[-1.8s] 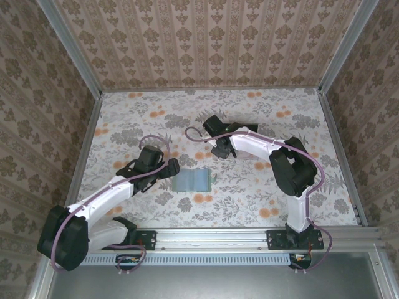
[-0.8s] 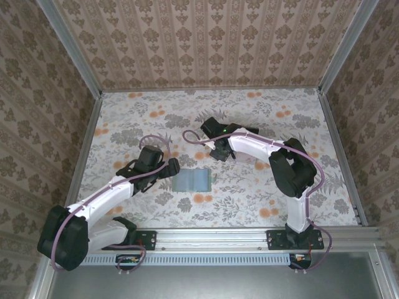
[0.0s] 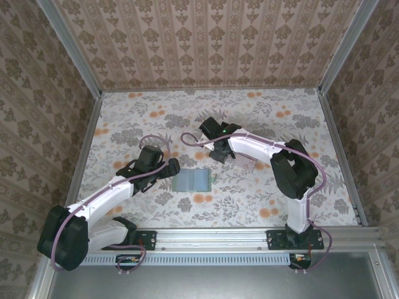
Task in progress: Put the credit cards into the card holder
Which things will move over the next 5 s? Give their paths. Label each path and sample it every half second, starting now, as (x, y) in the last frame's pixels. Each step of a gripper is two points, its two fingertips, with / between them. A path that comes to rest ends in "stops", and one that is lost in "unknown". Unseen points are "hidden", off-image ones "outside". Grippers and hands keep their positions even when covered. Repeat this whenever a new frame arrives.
pink and white credit card: hidden hidden (203, 159) (198, 173) (200, 175) (202, 178) (201, 177) (201, 177) (200, 174) (200, 170) (200, 170)
robot's left gripper: (154, 170)/(175, 165) (155, 170)/(175, 165) (152, 170)/(173, 165) (150, 171)/(171, 167) (151, 172)/(172, 169) (162, 172)/(184, 173) (163, 170)/(184, 173) (159, 175)/(180, 177) stops
robot's right gripper: (220, 152)/(220, 152) (217, 143)/(218, 142) (207, 160)/(207, 160) (199, 172)/(200, 172) (201, 178)/(202, 178) (206, 177)/(206, 177) (204, 176)/(204, 176) (204, 176)/(204, 176) (203, 174)/(203, 174) (203, 169)/(204, 169) (202, 169)/(203, 169)

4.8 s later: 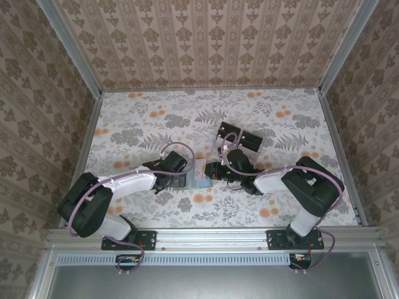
pink and white credit card: (200, 169) (199, 171) (198, 172) (197, 174) (195, 175) (194, 177) stops
robot's left gripper: (157, 177)/(179, 178) (157, 177)/(179, 178) (157, 177)/(179, 178) (157, 177)/(179, 178) (157, 177)/(179, 178) (156, 176)/(178, 178) (156, 176)/(177, 178) (154, 176)/(176, 177) (149, 177)/(171, 177) (145, 176)/(168, 174) (144, 179)/(166, 178)
robot's right gripper: (204, 168)/(204, 168) (201, 169)/(202, 169) (201, 172)/(201, 172) (200, 174)/(200, 174) (200, 177)/(200, 177) (198, 177)/(198, 177) (196, 177)/(196, 177) (194, 177)/(194, 177) (190, 173)/(197, 176) (195, 171)/(203, 172) (202, 174)/(204, 174)

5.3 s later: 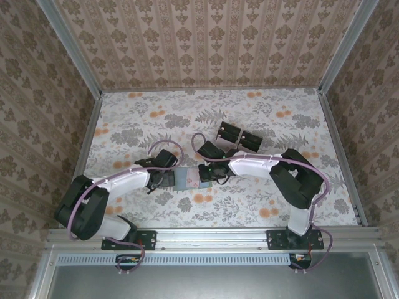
pink and white credit card: (193, 178) (192, 178) (190, 178) (190, 178) (190, 178) (186, 178) stops
robot's right gripper: (203, 177)/(205, 176) (197, 175)/(199, 174) (192, 174)/(194, 174) (195, 172)/(197, 171) (197, 175)/(198, 175) (192, 175)/(194, 174) (188, 175)/(191, 175) (197, 178)/(202, 177) (198, 175)/(199, 175) (193, 178)/(193, 178) (193, 179)/(193, 179)

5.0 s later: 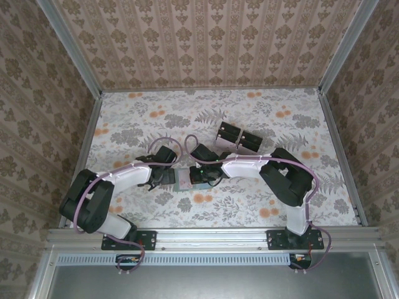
robot's left gripper: (145, 180)/(167, 178) (147, 179)/(168, 178) (142, 179)/(164, 177) (141, 177)/(163, 175) (141, 180)/(163, 178) (143, 180)/(164, 178) (144, 180)/(165, 179) (144, 180)/(166, 179) (141, 180)/(163, 179) (141, 176)/(163, 174) (145, 171)/(168, 167)
robot's right gripper: (193, 179)/(193, 179) (191, 179)/(191, 179) (189, 179)/(189, 179) (190, 179)/(190, 179) (188, 177)/(188, 177) (190, 178)/(190, 178) (189, 178)/(189, 178) (188, 179)/(188, 179) (187, 179)/(187, 179) (183, 174)/(188, 174) (194, 169)/(202, 167)

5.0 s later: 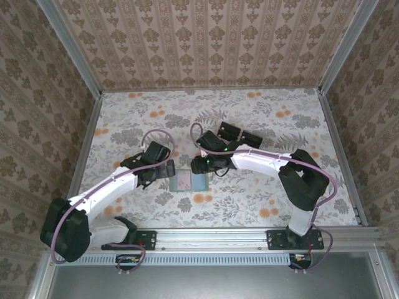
robot's left gripper: (145, 171)/(168, 167) (146, 174)/(168, 171) (140, 180)/(162, 177) (140, 182)/(162, 180) (142, 182)/(164, 180) (138, 181)/(160, 178) (138, 182)/(159, 179) (138, 182)/(160, 179) (138, 182)/(160, 179) (137, 179)/(159, 175) (141, 172)/(163, 167)
robot's right gripper: (194, 169)/(202, 167) (200, 176)/(205, 175) (193, 179)/(193, 179) (189, 179)/(189, 179) (183, 179)/(183, 179) (185, 174)/(185, 174) (188, 178)/(188, 178) (187, 179)/(188, 179) (185, 178)/(185, 178) (184, 171)/(188, 170) (190, 171)/(197, 169)

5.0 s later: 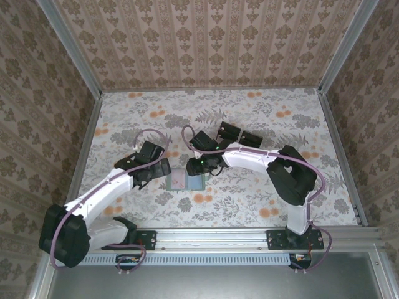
robot's left gripper: (141, 172)/(163, 167) (143, 173)/(165, 167) (147, 173)/(169, 168) (156, 178)/(178, 176) (163, 180)/(184, 180) (167, 180)/(188, 180) (167, 180)/(188, 181) (164, 180)/(186, 181) (163, 181)/(185, 182) (163, 181)/(184, 182) (157, 176)/(179, 175)
robot's right gripper: (190, 171)/(197, 169) (191, 174)/(200, 171) (190, 175)/(199, 172) (187, 172)/(195, 172) (186, 171)/(194, 172) (185, 170)/(193, 172) (185, 170)/(193, 172) (188, 168)/(197, 169) (189, 169)/(198, 171) (185, 172)/(195, 174) (176, 169)/(186, 171)

